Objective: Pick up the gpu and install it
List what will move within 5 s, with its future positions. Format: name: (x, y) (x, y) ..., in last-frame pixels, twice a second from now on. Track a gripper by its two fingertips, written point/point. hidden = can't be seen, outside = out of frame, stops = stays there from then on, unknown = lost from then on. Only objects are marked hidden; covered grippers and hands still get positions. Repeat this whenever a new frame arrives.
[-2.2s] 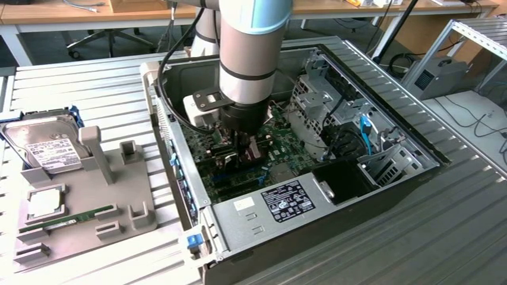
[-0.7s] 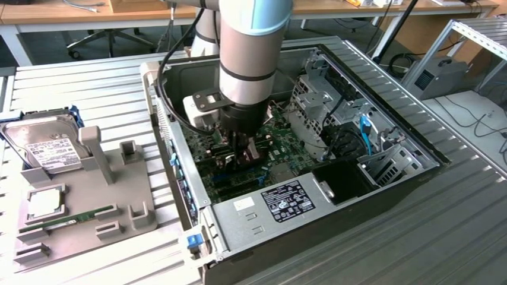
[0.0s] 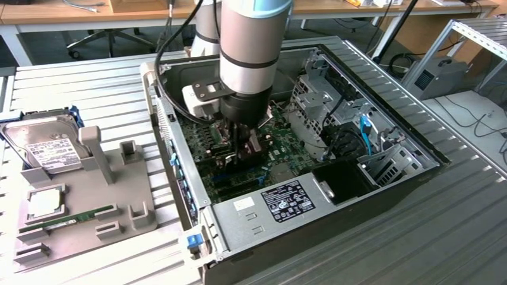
gripper: (236, 148)/(241, 158) (237, 143)/(241, 153) (237, 136)/(242, 146) (238, 129)/(243, 139) (239, 125)/(244, 135) (239, 125)/(244, 135) (238, 125)/(244, 135) (239, 125)/(244, 135) (239, 125)/(244, 135) (241, 130)/(241, 130) (241, 130)/(241, 130)

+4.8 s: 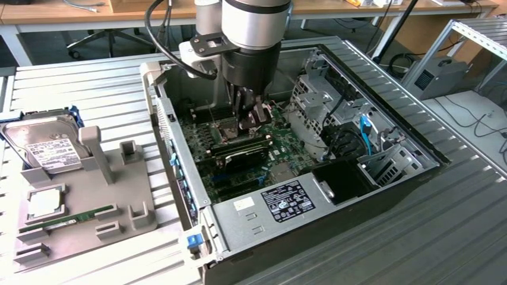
gripper: (241, 130)/(241, 130) (240, 130)/(240, 131) (239, 131)/(239, 131) (238, 133)/(239, 134) (238, 137)/(238, 137) (237, 140)/(237, 140) (237, 143)/(237, 144) stops

